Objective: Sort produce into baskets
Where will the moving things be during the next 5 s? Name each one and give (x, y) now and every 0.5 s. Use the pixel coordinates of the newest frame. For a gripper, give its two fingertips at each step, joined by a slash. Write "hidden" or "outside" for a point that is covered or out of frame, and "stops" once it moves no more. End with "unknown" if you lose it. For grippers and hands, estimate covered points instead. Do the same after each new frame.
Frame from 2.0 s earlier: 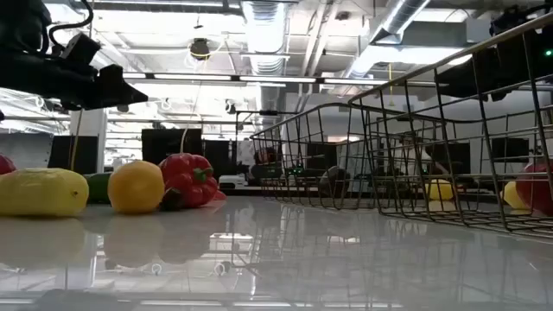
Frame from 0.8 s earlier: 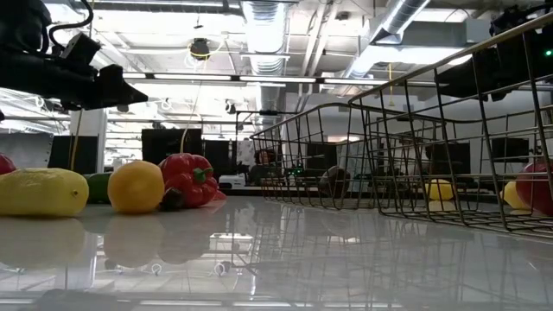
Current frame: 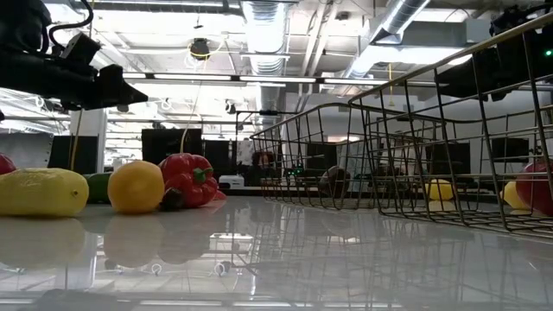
robot's left gripper: (131, 102)/(147, 101) (131, 102)/(147, 101) (132, 102)/(147, 92) (127, 108)/(143, 92) (129, 109)/(145, 95) (143, 94)/(153, 79) (161, 114)/(169, 107) (179, 143)/(188, 139) (165, 169)/(171, 167) (163, 182)/(169, 181) (172, 166)/(177, 166)
robot's right gripper: (433, 82)/(438, 94) (433, 82)/(438, 94) (433, 82)/(438, 93) (433, 81)/(438, 93) (432, 72)/(439, 99) (427, 59)/(431, 90) (406, 53)/(410, 84) (399, 45)/(401, 76) (394, 53)/(394, 84) (393, 62)/(390, 89) (396, 66)/(393, 92)

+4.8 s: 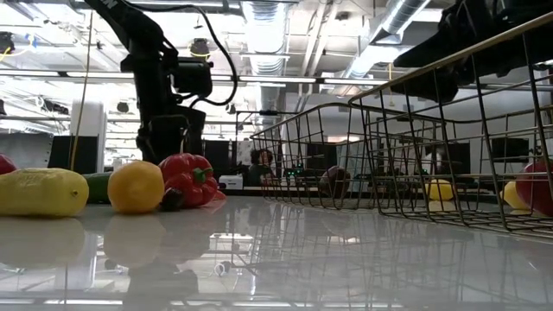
orange-brown potato: hidden (205, 143) (259, 107) (274, 91) (296, 173) (314, 184) (311, 184) stops
carrot: (194, 194) (194, 194) (194, 194) (194, 194) (194, 194) (194, 194) (194, 194) (194, 194) (189, 194) (193, 187) (195, 148)
robot's left gripper: (164, 181)/(169, 181) (204, 140)/(210, 138) (254, 105)/(261, 100) (273, 74)/(281, 68) (275, 95)/(287, 85) (262, 87)/(268, 77) (209, 130)/(219, 125) (186, 169)/(197, 170) (179, 188)/(188, 192) (182, 183)/(185, 185) (190, 144)/(194, 144)

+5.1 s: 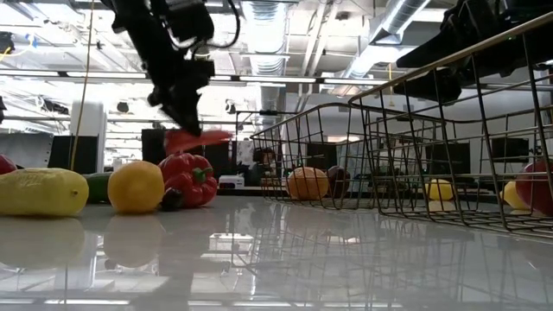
carrot: (195, 139) (246, 125) (286, 127) (283, 189) stops
green cucumber: (117, 187) (117, 187) (117, 187) (117, 187) (117, 187) (117, 187) (117, 187) (112, 182) (175, 122) (259, 78) (282, 101)
robot's left gripper: (196, 133)/(199, 134) (266, 82)/(270, 80) (282, 117)/(290, 113) (224, 114)/(228, 111) (157, 148)/(158, 147) (137, 176)/(135, 175) (137, 183)/(127, 189) (127, 178)/(120, 181) (187, 111)/(190, 118) (263, 52)/(269, 53) (287, 83)/(295, 80)
robot's right gripper: (397, 65)/(394, 92) (394, 67)/(393, 93) (394, 68)/(393, 94) (395, 70)/(394, 95) (396, 73)/(394, 98) (396, 74)/(394, 97) (395, 75)/(394, 97) (394, 75)/(394, 98) stops

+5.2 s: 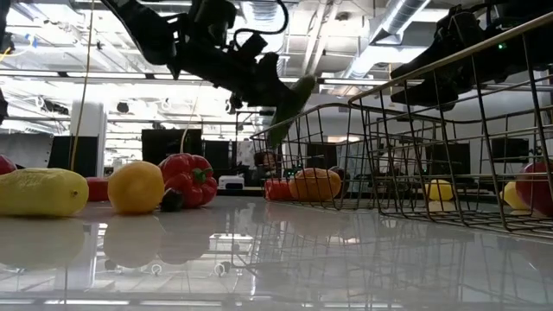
orange-brown potato: (315, 184) (334, 184) (351, 185) (351, 185) (351, 185) (352, 185) (352, 185) (352, 185) (352, 185) stops
green cucumber: (291, 111) (307, 175) (319, 188) (318, 189) (318, 190) stops
red bell pepper: (188, 181) (188, 181) (188, 181) (188, 181) (188, 181) (187, 180) (188, 177) (198, 157) (231, 120) (266, 141) (302, 163)
dark purple eggplant: (168, 200) (168, 200) (168, 200) (168, 200) (168, 200) (170, 200) (181, 200) stops
robot's left gripper: (289, 104)/(297, 101) (284, 92)/(295, 88) (224, 129)/(227, 122) (217, 134)/(211, 129) (204, 149)/(188, 150) (203, 162)/(181, 166) (201, 198)/(174, 209) (211, 165)/(196, 177) (242, 108)/(241, 128) (281, 103)/(289, 106) (285, 98)/(297, 95)
robot's right gripper: (391, 77)/(392, 101) (392, 84)/(394, 106) (395, 88)/(398, 109) (393, 90)/(397, 111) (393, 90)/(397, 110) (394, 88)/(397, 109) (394, 88)/(397, 109) (394, 87)/(397, 109) (393, 80)/(395, 103) stops

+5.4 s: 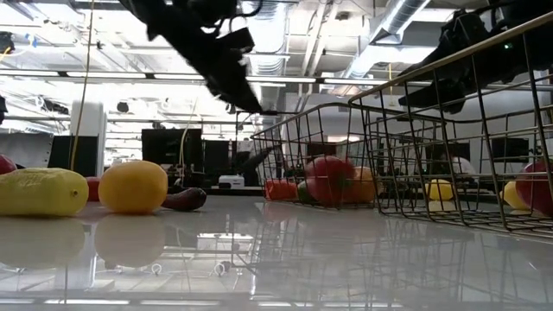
red chili pepper: (117, 189) (117, 189) (117, 189) (129, 180) (181, 160) (234, 128) (287, 111) (294, 161) (297, 186) stops
yellow-orange mango: (133, 187) (133, 187) (133, 187) (133, 187) (133, 187) (133, 187) (133, 187) (133, 187) (133, 187) (133, 187) (113, 187)
robot's left gripper: (252, 114)/(258, 113) (157, 169)/(157, 175) (131, 193)/(120, 200) (152, 182)/(149, 184) (202, 154)/(201, 157) (258, 110)/(260, 114) (306, 81)/(308, 84) (299, 90)/(302, 94) (255, 113)/(253, 109) (224, 154)/(209, 145) (204, 203)/(184, 207)

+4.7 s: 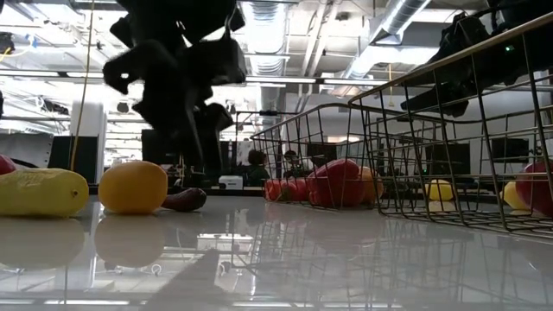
dark purple eggplant: (181, 200) (183, 200) (185, 183) (252, 112) (297, 142) (304, 187) (307, 195) stops
yellow-orange mango: (133, 187) (100, 187) stops
round green fruit: hidden (126, 186) (126, 186) (126, 186) (126, 186) (126, 186) (126, 186) (126, 186) (135, 177) (179, 135) (223, 93)
robot's left gripper: (218, 175)/(199, 171) (200, 205)/(184, 210) (196, 193)/(193, 194) (280, 95)/(278, 93) (294, 91)/(297, 90) (232, 109)/(236, 109) (163, 141)/(167, 147) (132, 169)/(132, 178) (117, 186)/(114, 197) (137, 183)/(135, 188) (228, 112)/(219, 97)

